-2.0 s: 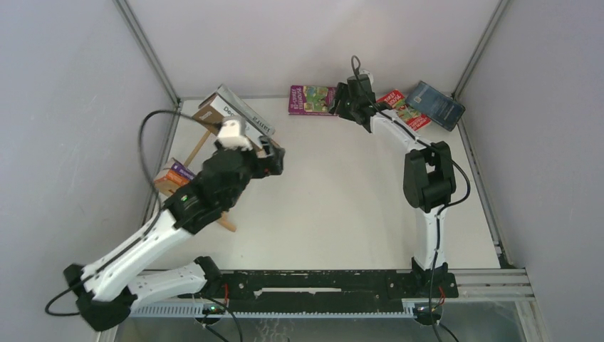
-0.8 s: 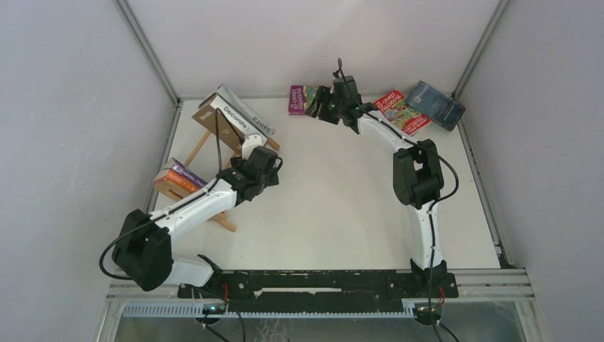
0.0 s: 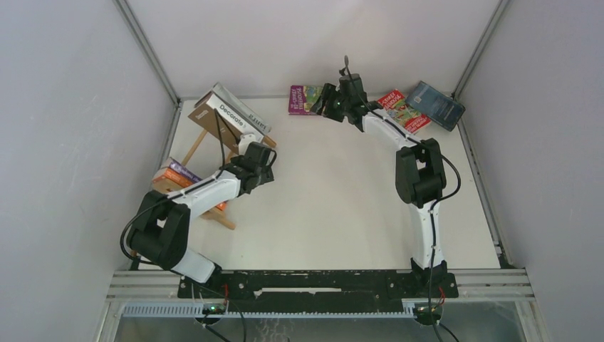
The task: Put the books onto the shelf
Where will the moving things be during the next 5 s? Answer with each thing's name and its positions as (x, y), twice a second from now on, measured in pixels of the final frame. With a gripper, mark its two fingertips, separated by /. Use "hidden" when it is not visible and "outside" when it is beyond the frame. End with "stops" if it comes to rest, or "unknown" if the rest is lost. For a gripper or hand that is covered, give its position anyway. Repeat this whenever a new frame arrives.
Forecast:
wooden bookshelf: (210, 162) (200, 159) stops
brown and white Decorate book: (226, 123) (216, 120) stops
light grey book: (241, 110) (231, 107) stops
orange book: (192, 189) (180, 186) (177, 185) stops
dark violet book: (196, 180) (185, 177) stops
robot's left gripper: (247, 179)/(264, 174) (236, 177)/(253, 171) (234, 178)/(250, 172) (238, 174)/(256, 168) (286, 135)/(307, 132) (282, 116)/(300, 107) (286, 106)/(301, 95) (287, 110)/(299, 97) (284, 104)/(294, 90) (287, 104)/(296, 89) (289, 101)/(297, 87)
robot's right gripper: (313, 109)/(326, 114) (313, 108)/(325, 112) (314, 108)/(326, 113) (316, 108)/(329, 112) (338, 106)/(351, 111) (342, 100)/(354, 104) (337, 88)/(348, 92) (335, 91)/(345, 96) (337, 93)/(345, 99) (338, 99)/(344, 107) (335, 100)/(340, 109)

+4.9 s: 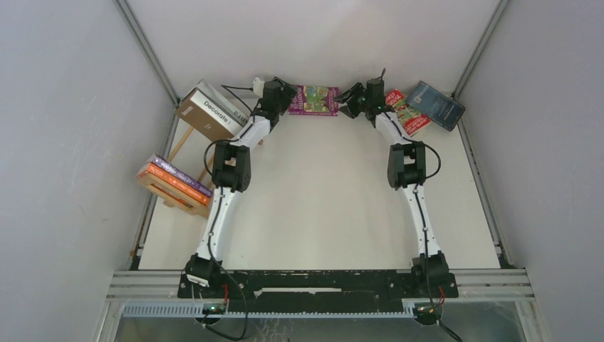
purple Treehouse book with green picture: (313, 100) (315, 101) (316, 103) (318, 109) (319, 114) (322, 120) (325, 132) (331, 150) (337, 169) (344, 188) (348, 195)
robot's left gripper: (289, 101)/(297, 88) (291, 101)/(300, 88) (293, 103)/(302, 91) (294, 108)/(304, 97) (296, 114)/(308, 104) (299, 119)/(312, 109) (302, 132)/(317, 123) (302, 154)/(319, 147) (309, 176)/(327, 173) (324, 178)/(343, 177) (333, 181)/(352, 180)
robot's right gripper: (336, 99)/(341, 108) (335, 100)/(339, 109) (335, 104)/(340, 113) (335, 109)/(340, 117) (336, 116)/(343, 124) (338, 121)/(345, 129) (340, 132)/(348, 139) (338, 159)/(348, 165) (341, 194)/(353, 199) (349, 207)/(363, 213) (349, 211)/(367, 218)

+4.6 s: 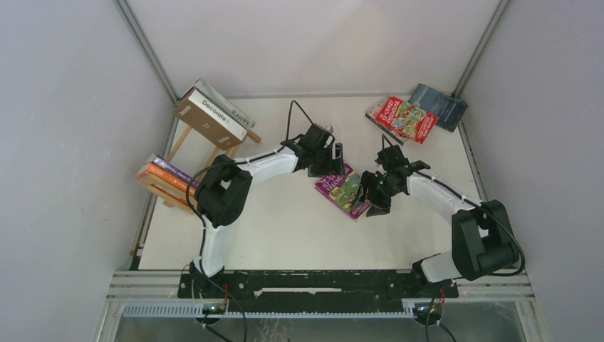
purple Treehouse book with green picture: (345, 191) (349, 196) (352, 201) (354, 206) (356, 211) stops
red Treehouse book: (407, 119) (407, 119) (407, 119) (407, 119) (407, 119) (407, 119) (407, 119) (406, 118) (401, 112) (391, 113) (374, 118)
robot's left gripper: (329, 177)/(347, 176) (335, 183)/(355, 182) (334, 185)/(355, 185) (330, 198)/(351, 196) (325, 179)/(345, 174) (325, 164)/(345, 158) (327, 158)/(346, 153) (323, 158)/(342, 152) (317, 162)/(336, 157) (316, 156)/(334, 150) (315, 139)/(326, 124)
robot's right gripper: (350, 208)/(365, 214) (349, 211)/(370, 219) (350, 214)/(372, 221) (356, 212)/(380, 224) (373, 198)/(392, 217) (410, 148)/(420, 170) (417, 134)/(423, 155) (418, 122)/(422, 141) (417, 128)/(417, 128) (408, 121)/(409, 122) (395, 125)/(395, 127)

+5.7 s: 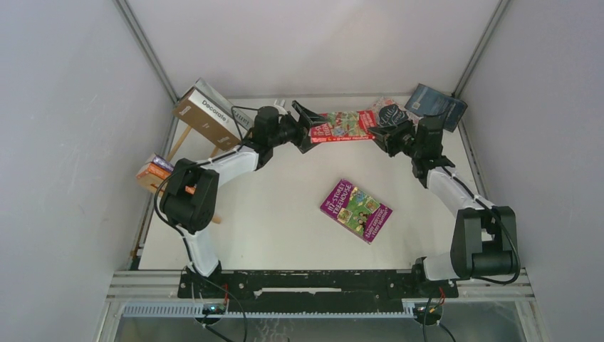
red Treehouse book: (343, 127) (338, 131) (318, 128) (285, 126) (246, 145) (221, 163) (224, 161) (225, 158) (223, 155) (219, 153) (217, 164)
robot's left gripper: (323, 139)/(329, 120) (322, 135)/(325, 125) (315, 136)/(315, 134) (268, 126)/(270, 124) (215, 138)/(217, 136) (205, 163)/(207, 160) (208, 157)/(210, 154) (221, 157)/(223, 154) (223, 154)/(225, 152) (219, 157)/(221, 155) (204, 162)/(211, 150)
robot's right gripper: (369, 131)/(369, 132) (364, 137)/(364, 138) (360, 141)/(360, 142) (354, 129)/(354, 137) (348, 127)/(349, 134) (301, 113)/(305, 115) (267, 172)/(274, 160) (251, 184)/(258, 166) (242, 180)/(248, 163) (242, 171)/(243, 168) (238, 172)/(239, 168)

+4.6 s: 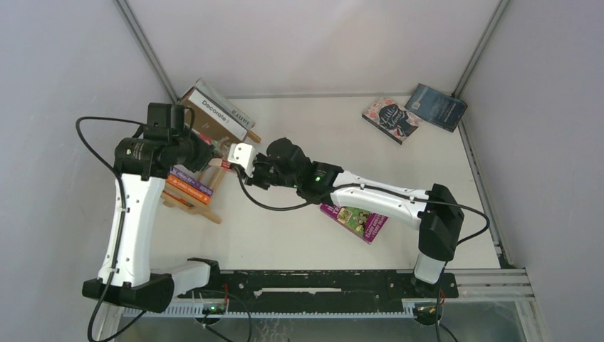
red Treehouse book: (217, 153) (217, 168) (207, 156) (198, 148) (194, 149) (191, 154) (188, 158) stops
robot's left gripper: (218, 158)/(220, 155) (198, 165)/(205, 150) (166, 175)/(169, 158) (161, 182)/(163, 168) (167, 186)/(170, 174) (169, 192)/(173, 181) (169, 193)/(174, 182) (171, 197)/(177, 183) (172, 198)/(177, 184) (170, 200)/(175, 186) (168, 200)/(172, 187)
robot's right gripper: (241, 171)/(242, 168) (241, 172)/(242, 169) (237, 166)/(238, 163) (214, 146)/(215, 143) (212, 159)/(214, 157) (206, 162)/(207, 159) (199, 166)/(201, 163) (193, 173)/(201, 159) (190, 176)/(200, 161) (193, 171)/(201, 156) (199, 134)/(199, 134)

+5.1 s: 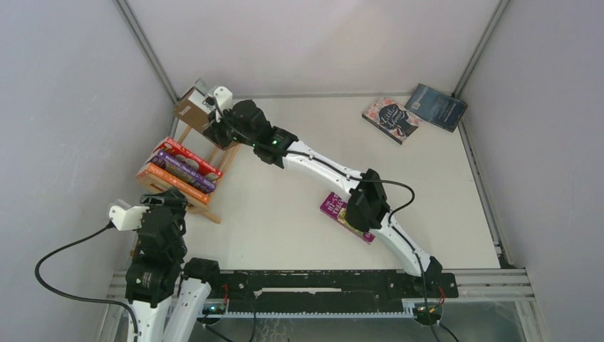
robot's left gripper: (168, 200)/(173, 187) (173, 198)/(178, 185) (174, 195)/(179, 183) (174, 197)/(178, 185) (176, 197)/(181, 186) (180, 197)/(182, 191) (191, 191)/(193, 185) (221, 185)/(226, 178) (209, 188)/(214, 180) (195, 199)/(200, 191) (188, 204)/(192, 197)
robot's right gripper: (204, 132)/(204, 132) (212, 160)/(212, 160) (195, 173)/(195, 173) (198, 173)/(198, 173) (200, 156)/(205, 152) (212, 160)/(218, 155) (251, 152)/(262, 146) (293, 143)/(307, 142) (261, 166)/(274, 167) (228, 161)/(240, 165) (223, 157)/(234, 162)

